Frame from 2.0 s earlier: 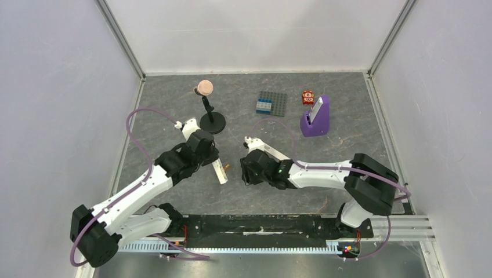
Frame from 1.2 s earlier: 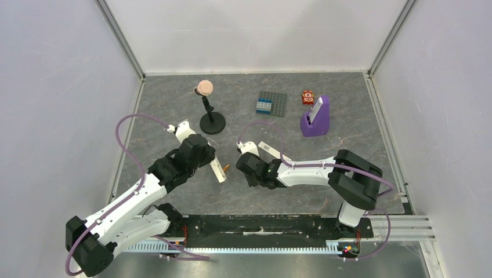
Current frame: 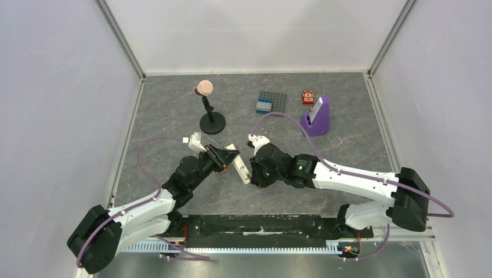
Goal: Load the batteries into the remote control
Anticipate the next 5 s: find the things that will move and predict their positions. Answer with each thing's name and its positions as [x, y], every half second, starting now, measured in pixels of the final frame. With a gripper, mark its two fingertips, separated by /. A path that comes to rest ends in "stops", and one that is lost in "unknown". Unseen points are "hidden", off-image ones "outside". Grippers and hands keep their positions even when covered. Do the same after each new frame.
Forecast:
robot's right gripper: [252, 180]/[253, 180] [249, 177]/[250, 176] [247, 177]/[249, 176] [244, 174]/[251, 170] [247, 172]/[261, 167] [247, 169]/[258, 168] [248, 166]/[254, 167] [248, 168]/[254, 170] [247, 168]/[252, 170] [245, 169]/[249, 171] [243, 172]/[247, 174]

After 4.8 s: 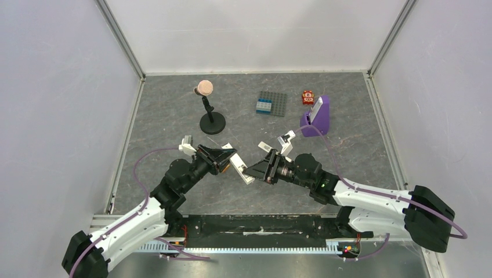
white remote control: [238, 164] [238, 165] [237, 165] [237, 164] [237, 164] [236, 166] [206, 158] [180, 155] [170, 159] stops
robot's left gripper: [235, 152]/[235, 150] [234, 153]/[235, 151] [234, 153]/[235, 151] [235, 151]/[235, 149] [235, 151]/[235, 149] [234, 153]/[235, 152] [210, 144]/[212, 143] [172, 142]/[175, 140] [161, 146]/[164, 145] stops
robot's right gripper: [243, 172]/[246, 173] [243, 173]/[248, 174] [246, 176]/[249, 176] [248, 176]/[249, 176] [246, 177]/[247, 177] [244, 177]/[249, 178] [240, 167]/[251, 167] [228, 170]/[238, 168] [225, 177]/[234, 166] [228, 170]/[229, 156] [225, 172]/[223, 163]

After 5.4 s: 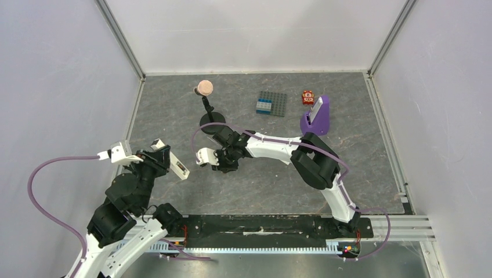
white remote control: [171, 160] [171, 160] [196, 158] [224, 155] [234, 147] stops
orange battery: hidden hidden hidden [248, 144] [239, 151] [238, 151] [238, 152] [238, 153] [239, 153] [239, 155] [240, 158]
robot's left gripper: [164, 146]/[167, 145] [164, 147]/[168, 145] [184, 145]/[187, 144] [220, 142]/[222, 141] [231, 133]/[232, 132] stops
robot's right gripper: [225, 171]/[224, 168] [231, 169]/[231, 168] [248, 160]/[248, 159] [248, 145]/[249, 144] [239, 152]/[240, 151] [239, 151]/[239, 150] [239, 153]/[240, 152] [239, 156]/[240, 153] [236, 158]/[241, 152] [237, 156]/[249, 145] [241, 150]/[257, 141]

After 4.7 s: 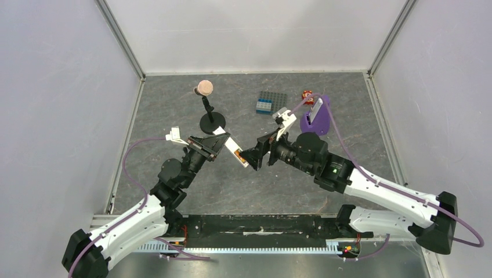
orange battery: [239, 156] [241, 159] [242, 162] [243, 164] [243, 164] [244, 164] [243, 164] [244, 165] [244, 165] [243, 164] [241, 161]
robot's right gripper: [240, 151]/[257, 139] [240, 153]/[255, 148] [234, 156]/[246, 153] [234, 154]/[243, 154] [235, 157]/[241, 156] [234, 157]/[244, 156] [235, 154]/[242, 154] [236, 157]/[241, 158] stops

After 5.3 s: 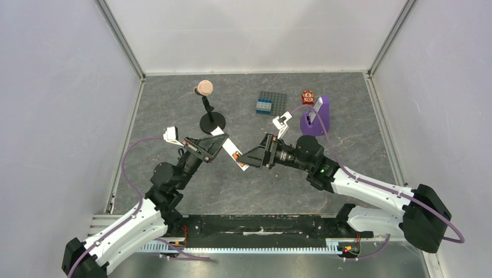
white remote control: [230, 148] [231, 149] [232, 151] [233, 152] [235, 153] [236, 156] [237, 158] [236, 159] [232, 159] [234, 159] [242, 168]
orange battery: [238, 158] [238, 159] [239, 161] [239, 163] [239, 165] [239, 168] [240, 171] [239, 172] hidden hidden hidden
robot's left gripper: [227, 134]/[226, 133] [227, 135]/[227, 135] [229, 137]/[229, 136] [230, 138]/[231, 137] [233, 138]/[233, 138] [236, 140]/[237, 140] [236, 142]/[237, 142] [236, 144]/[237, 144] [232, 144]/[233, 143] [229, 145]/[231, 144] [205, 148]/[215, 141]
robot's right gripper: [237, 159]/[244, 157] [239, 160]/[245, 156] [239, 160]/[241, 158] [238, 161]/[243, 159] [238, 162]/[242, 158] [238, 165]/[241, 161] [239, 161]/[246, 153] [241, 158]/[250, 149] [230, 167]/[241, 154] [233, 165]/[237, 161] [245, 174]/[249, 168]

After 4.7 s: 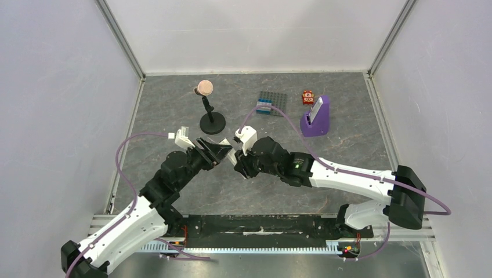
white remote control: [234, 159] [247, 177] [251, 185] [251, 187] [251, 187] [251, 187] [250, 186] [249, 184] stops
robot's left gripper: [224, 149]/[230, 145] [197, 153]/[208, 146] [196, 155]/[207, 148] [198, 157]/[209, 151] [212, 170]/[221, 164] [215, 174]/[224, 169] [216, 176]/[225, 171] [216, 178]/[224, 172] [216, 178]/[224, 173] [215, 178]/[224, 173] [215, 173]/[224, 168]
robot's right gripper: [236, 166]/[240, 161] [254, 184]/[256, 178] [257, 191]/[257, 185] [254, 184]/[257, 174] [264, 186]/[266, 184] [260, 187]/[262, 185] [259, 184]/[260, 183] [257, 182]/[258, 180] [255, 178]/[257, 177] [253, 164]/[260, 158] [267, 149]/[280, 137]

